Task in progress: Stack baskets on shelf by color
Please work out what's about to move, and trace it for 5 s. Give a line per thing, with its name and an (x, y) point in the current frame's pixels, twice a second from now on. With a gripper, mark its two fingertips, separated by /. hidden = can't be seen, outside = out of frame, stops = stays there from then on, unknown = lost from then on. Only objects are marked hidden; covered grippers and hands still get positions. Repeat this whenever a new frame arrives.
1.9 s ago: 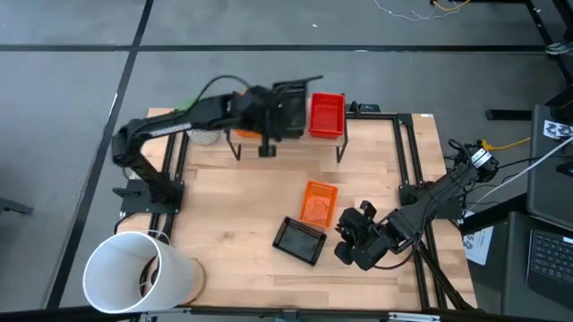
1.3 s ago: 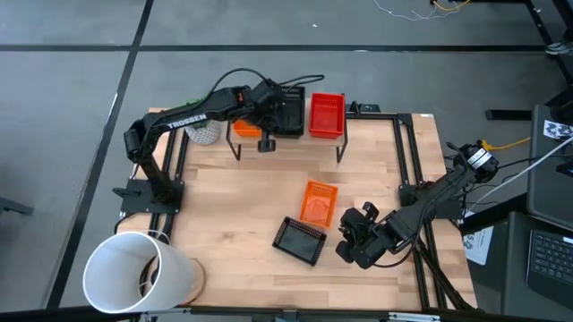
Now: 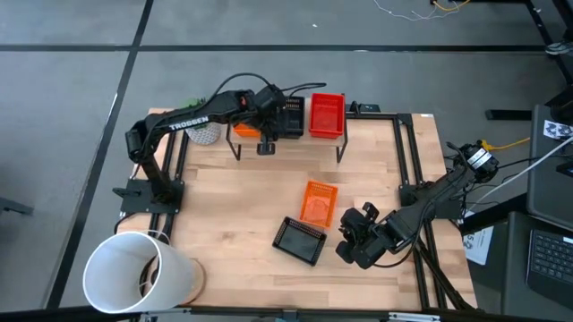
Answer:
black plastic basket: (299, 241) (299, 241) (299, 241) (299, 241) (299, 241) (288, 231) (270, 216) (256, 203) (255, 200) (254, 198) (262, 202)
robot's left gripper: (281, 127)/(280, 135) (284, 119)/(284, 128) (280, 115)/(281, 124) (282, 117)/(283, 126) (281, 180)/(280, 188) (256, 201)/(254, 210) (246, 203)/(245, 212) (267, 207)/(268, 216) (270, 208)/(273, 216) (269, 209)/(272, 217) (261, 206)/(264, 213)
robot's right gripper: (340, 231)/(341, 228) (340, 231)/(341, 228) (340, 231)/(341, 228) (342, 236)/(343, 233) (342, 246)/(343, 244) (310, 261)/(311, 259) (277, 232)/(278, 230) (343, 255)/(344, 252) (360, 265)/(362, 262) stops

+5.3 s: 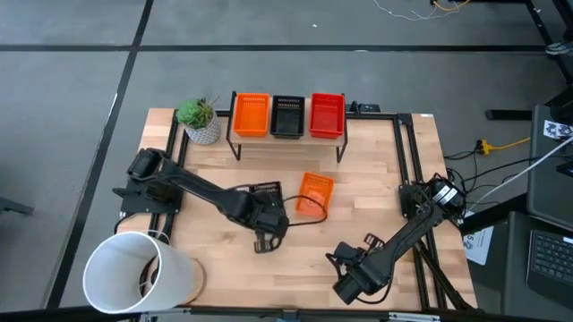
black plastic basket: (267, 205) (287, 140) (288, 111) (289, 109) (289, 112) stops
robot's left gripper: (272, 224)/(272, 224) (289, 155)/(289, 155) (287, 131)/(287, 131) (288, 126)/(288, 126) (287, 128)/(287, 128) (287, 124)/(287, 130) (285, 120)/(285, 126) (283, 127)/(282, 135) (252, 115)/(252, 122) (233, 118)/(235, 126) (228, 170)/(228, 177)
robot's right gripper: (357, 263)/(358, 261) (352, 263)/(354, 261) (351, 261)/(353, 259) (350, 260)/(352, 258) (349, 261)/(351, 259) (349, 262)/(351, 259) (347, 264)/(349, 261) (342, 255)/(344, 253) (323, 232)/(325, 229) (324, 215)/(326, 212) (306, 203)/(307, 200)

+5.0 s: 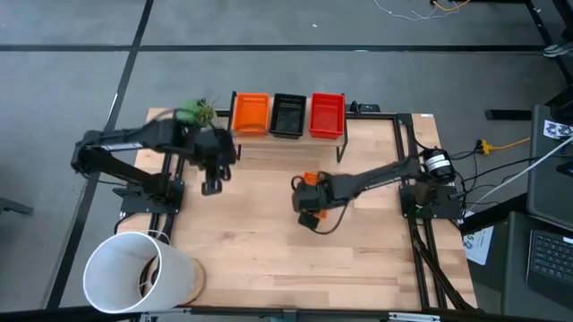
orange plastic basket: (314, 195) (295, 196) (294, 196) (295, 196) (273, 196) (271, 198) (271, 199) (271, 192) (266, 147) (251, 105) (251, 107)
robot's left gripper: (229, 167)/(229, 174) (229, 186)/(229, 193) (260, 188)/(259, 195) (266, 196)/(265, 202) (266, 196)/(265, 202) (268, 213)/(267, 219) (270, 214)/(269, 222) (264, 221)/(264, 221) (263, 165)/(263, 165) (250, 125)/(250, 125) (250, 127)/(250, 127)
robot's right gripper: (309, 203)/(310, 201) (278, 205)/(278, 202) (307, 197)/(309, 195) (328, 204)/(330, 202) (291, 193)/(293, 191) (302, 193)/(304, 191) (319, 201)/(321, 199) (324, 206)/(326, 204) stops

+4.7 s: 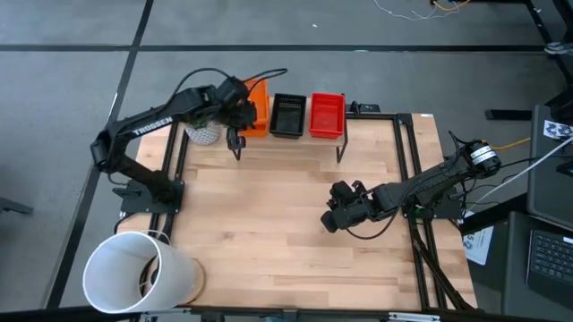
orange plastic basket: (251, 105) (252, 109) (251, 115) stops
robot's left gripper: (250, 124)/(250, 124) (249, 128)/(249, 128) (249, 125)/(249, 131) (253, 115)/(254, 122) (251, 122)/(252, 129) (264, 139)/(264, 146) (238, 166)/(238, 173) (231, 181)/(230, 187) stops
robot's right gripper: (327, 204)/(329, 202) (327, 204)/(329, 202) (327, 205)/(329, 203) (327, 205)/(329, 203) (321, 212)/(323, 209) (316, 214)/(317, 211) (297, 192)/(299, 190) (281, 151)/(282, 147) (284, 128)/(285, 125) (291, 127)/(292, 124) (301, 129)/(302, 126)

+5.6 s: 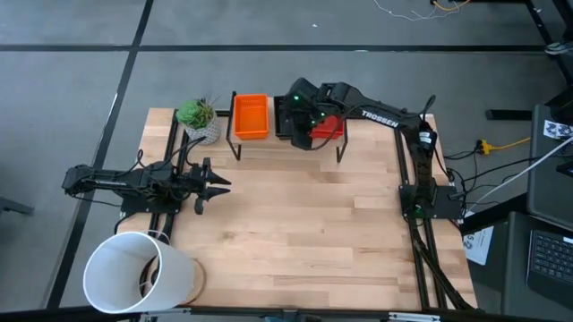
robot's right gripper: (294, 130)/(294, 127) (282, 130)/(282, 128) (278, 129)/(279, 126) (276, 130)/(276, 127) (277, 129)/(278, 126) (277, 132)/(278, 129) (276, 133)/(277, 130) (286, 137)/(287, 134) (326, 122)/(328, 119) (335, 123)/(336, 120) (340, 127)/(341, 124)

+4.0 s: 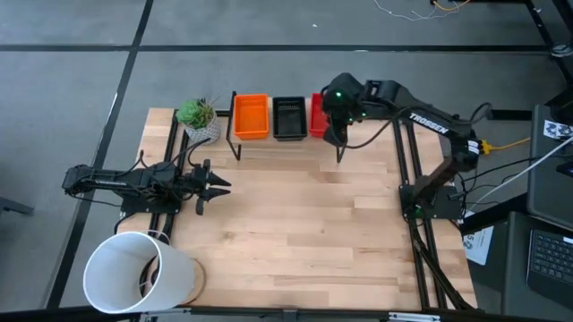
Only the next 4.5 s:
robot's right gripper: (326, 122)/(328, 119) (335, 123)/(336, 120) (340, 127)/(341, 124) (329, 135)/(330, 131) (353, 172)/(354, 169) (365, 174)/(365, 171) (362, 190)/(362, 187) stops

